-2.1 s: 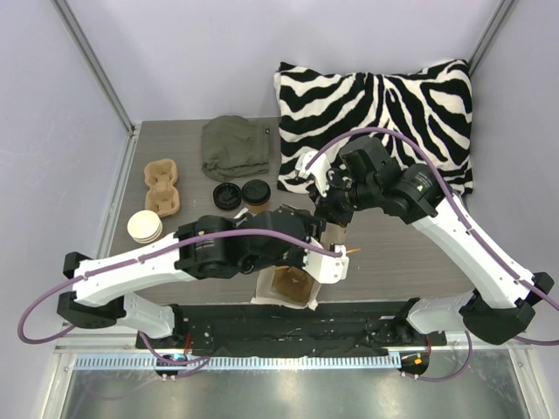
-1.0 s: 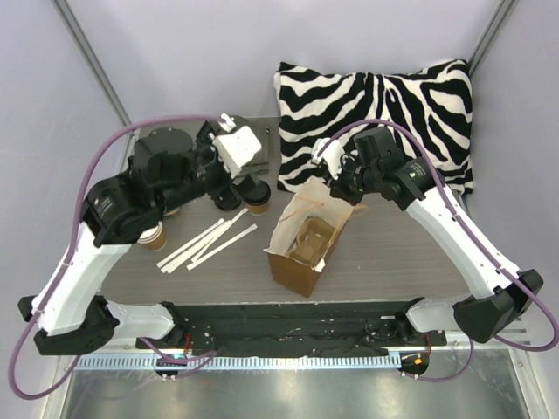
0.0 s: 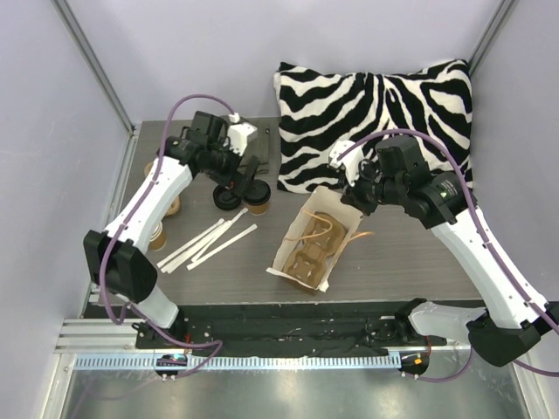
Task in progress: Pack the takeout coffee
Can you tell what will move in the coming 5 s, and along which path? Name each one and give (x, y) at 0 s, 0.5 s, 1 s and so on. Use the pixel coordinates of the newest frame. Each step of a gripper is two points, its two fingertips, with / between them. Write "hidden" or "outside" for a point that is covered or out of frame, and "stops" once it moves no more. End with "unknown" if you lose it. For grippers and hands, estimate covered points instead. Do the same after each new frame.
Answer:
coffee cup with black lid: (256, 196) (256, 196) (256, 196) (256, 196) (256, 196) (256, 196) (256, 196) (256, 197) (263, 184) (270, 195) (285, 261)
robot's left gripper: (229, 177)/(253, 192) (242, 180)/(262, 200) (248, 176)/(265, 196) (250, 182)/(265, 199) (251, 184)/(264, 199) (251, 184)/(264, 199) (251, 184)/(265, 200) (252, 186)/(265, 201) (250, 156)/(265, 174) (252, 168)/(260, 202) (277, 236)/(276, 272)
robot's right gripper: (342, 198)/(343, 198) (345, 198)/(345, 198) (345, 198)/(345, 198) (344, 200)/(344, 200) (344, 203)/(344, 203) (345, 204)/(345, 203) (346, 204)/(346, 204) (349, 207)/(349, 207) (352, 205)/(353, 205) (353, 202)/(353, 202) (351, 201)/(351, 201)

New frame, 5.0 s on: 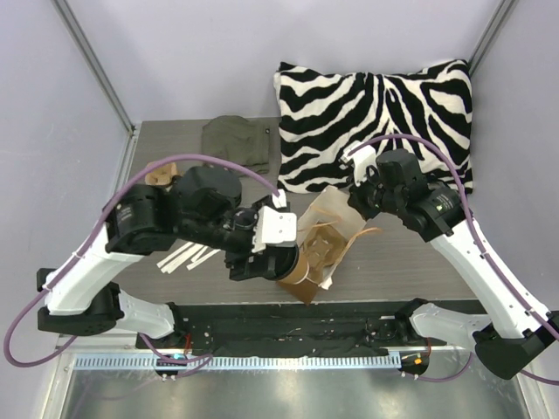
brown paper bag: (320, 244) (316, 244) (310, 244) (306, 246) (305, 252) (307, 260) (308, 264) (307, 257) (303, 237) (294, 238) (297, 241)
brown pulp cup carrier: (317, 253) (314, 253) (309, 254) (305, 258) (303, 260) hidden hidden hidden hidden hidden hidden
coffee cup with black lid: (286, 264) (281, 242) hidden hidden hidden hidden hidden hidden hidden hidden hidden
robot's left gripper: (277, 238)/(275, 273) (277, 222)/(280, 257) (291, 206)/(298, 238) (298, 220)/(302, 250) (308, 223)/(312, 252) (301, 248)/(300, 275) (306, 251)/(300, 279) (305, 245)/(300, 272) (300, 223)/(299, 251) (294, 222)/(295, 248) (298, 228)/(298, 254)
robot's right gripper: (350, 201)/(351, 201) (349, 202)/(349, 202) (346, 204)/(347, 204) (344, 206)/(344, 206) (343, 214)/(343, 213) (340, 232)/(353, 220) (327, 228)/(340, 204) (318, 214)/(319, 209) (330, 196)/(330, 196) (326, 209)/(326, 209) (324, 211)/(325, 210)

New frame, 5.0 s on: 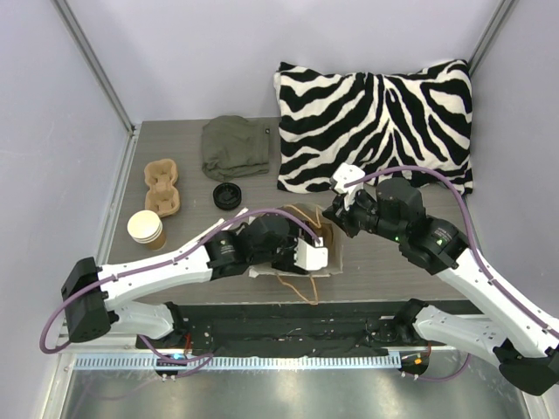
brown paper bag: (297, 241) (294, 242) (293, 241) (296, 238) (294, 241) (290, 248) (290, 250) (292, 246) (291, 245) (292, 238) (293, 237)
robot's left gripper: (299, 227)/(299, 253) (303, 229)/(302, 254) (308, 229)/(306, 254) (316, 227)/(313, 251) (309, 228)/(305, 253) (304, 233)/(300, 258) (304, 233)/(300, 257) (305, 238)/(299, 263) (303, 242)/(294, 266) (310, 239)/(302, 262) (312, 236)/(304, 259)
robot's right gripper: (324, 211)/(325, 210) (324, 211)/(324, 210) (323, 212)/(323, 212) (324, 214)/(324, 214) (324, 211)/(324, 211) (321, 219)/(321, 219) (319, 222)/(319, 221) (315, 224)/(315, 224) (311, 228)/(311, 227) (311, 223)/(311, 222) (312, 220)/(312, 219)

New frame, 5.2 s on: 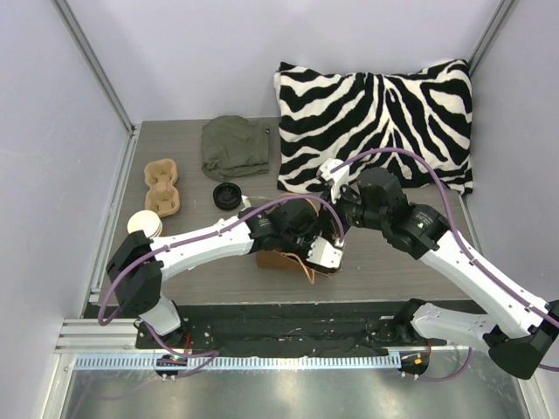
robot's left gripper: (311, 237)/(304, 260) (307, 239)/(299, 264) (306, 240)/(297, 269) (304, 240)/(295, 272) (304, 238)/(296, 271) (304, 233)/(297, 266) (301, 228)/(297, 261) (298, 221)/(295, 254) (301, 218)/(297, 253) (299, 219)/(295, 254) (302, 220)/(300, 239)
robot's right gripper: (312, 219)/(312, 219) (309, 219)/(309, 219) (308, 217)/(308, 217) (307, 215)/(307, 215) (306, 214)/(307, 214) (304, 213)/(304, 212) (301, 208)/(302, 208) (311, 207)/(311, 206) (312, 207)/(312, 207) (317, 205)/(317, 205) (318, 204)/(319, 204)

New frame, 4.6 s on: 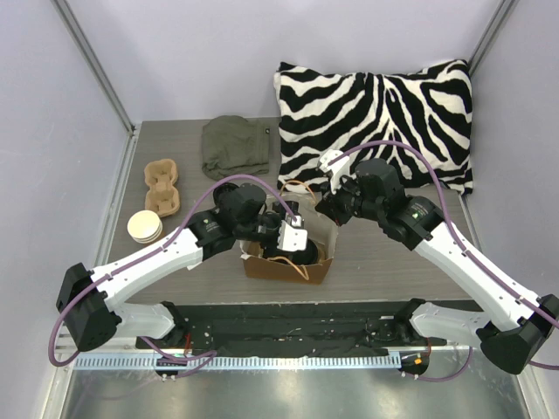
brown paper bag: (289, 240) (288, 234) (287, 234) (286, 233) (286, 232) (286, 233) (286, 233) (288, 233) (292, 229) (297, 223) (298, 223)
brown pulp cup carrier: (287, 251) (286, 244) (285, 243) (285, 242) (285, 242) (285, 242) (284, 242) (285, 240) (289, 235) (294, 230) (294, 230)
coffee cup with black lid: (303, 253) (301, 246) (300, 246) (299, 245) (299, 244) (298, 245) (297, 245) (299, 241) (301, 239) stops
robot's left gripper: (300, 218)/(296, 252) (302, 222)/(301, 236) (304, 231)/(304, 234) (308, 233)/(307, 236) (309, 231)/(309, 234) (309, 225)/(308, 232) (304, 220)/(303, 228) (298, 205)/(297, 215) (268, 168)/(275, 188) (205, 176)/(222, 189) (211, 224)/(223, 234)
robot's right gripper: (318, 206)/(318, 205) (318, 204)/(318, 204) (316, 204)/(317, 204) (313, 208)/(313, 208) (314, 209)/(314, 209) (315, 208)/(315, 208) (316, 207)/(316, 207) (322, 202)/(322, 202) (323, 203)/(323, 202) (321, 211)/(330, 199) (319, 197)/(340, 175)

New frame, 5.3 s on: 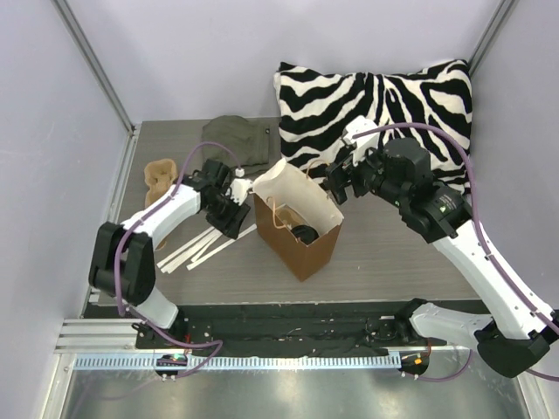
white wrapped straw: (222, 247) (222, 247) (223, 249) (222, 236) (221, 181) (250, 145) (291, 175) (292, 199) (284, 213) hidden hidden
robot's left gripper: (226, 229)/(236, 237) (237, 233)/(245, 238) (237, 233)/(241, 235) (235, 231)/(235, 231) (214, 156)/(214, 156) (268, 119)/(268, 119) (315, 174)/(315, 175) (305, 203)/(305, 203) (294, 212)/(291, 216) (290, 175)/(286, 190) (264, 129)/(271, 146)
robot's right gripper: (326, 179)/(354, 157) (340, 169)/(371, 151) (345, 167)/(377, 150) (344, 167)/(376, 150) (343, 164)/(375, 147) (337, 144)/(368, 119) (343, 158)/(375, 135) (346, 164)/(378, 144) (341, 188)/(369, 170) (335, 196)/(357, 181) (331, 205)/(348, 191)

